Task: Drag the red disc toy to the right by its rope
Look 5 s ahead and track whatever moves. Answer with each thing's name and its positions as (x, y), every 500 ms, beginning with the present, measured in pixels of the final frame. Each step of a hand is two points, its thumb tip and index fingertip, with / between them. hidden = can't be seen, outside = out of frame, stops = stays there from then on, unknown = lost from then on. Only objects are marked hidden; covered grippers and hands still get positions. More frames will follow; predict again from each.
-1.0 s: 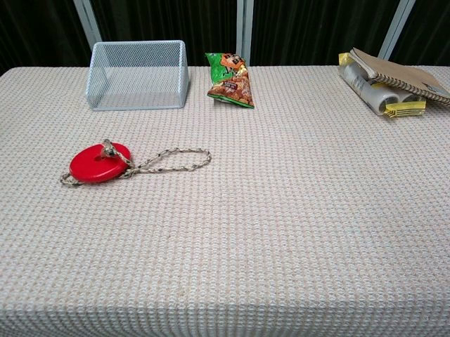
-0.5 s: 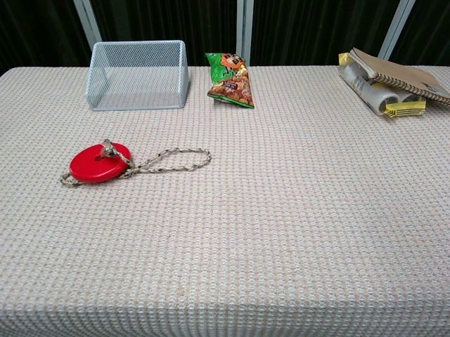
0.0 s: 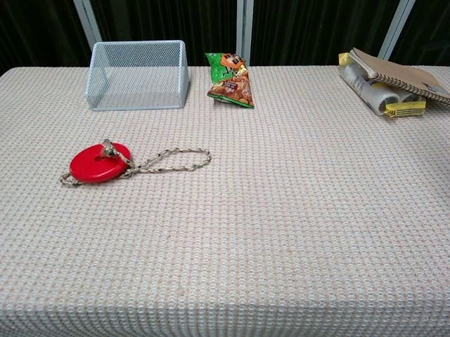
red disc toy with rope: (101, 163) (101, 163) (101, 163) (101, 163) (101, 163) (102, 163) (103, 163) (110, 162) (165, 159) (302, 159) (430, 175)
five-fingered robot hand: outside (271, 147)/(226, 93) (210, 164)/(186, 146) (214, 171)/(200, 166) (225, 168)/(215, 172) (230, 157)/(236, 173) (237, 133)/(238, 152) (266, 88)/(274, 112) (357, 53)/(363, 74) outside outside

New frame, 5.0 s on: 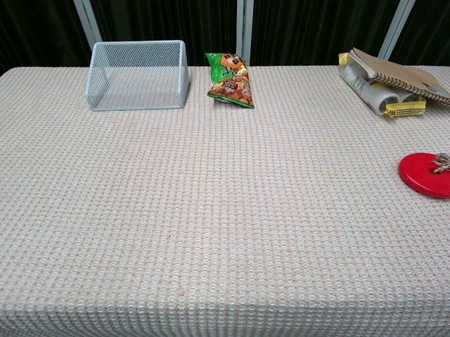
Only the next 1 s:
red disc toy with rope: (430, 175) (442, 176) (442, 176)

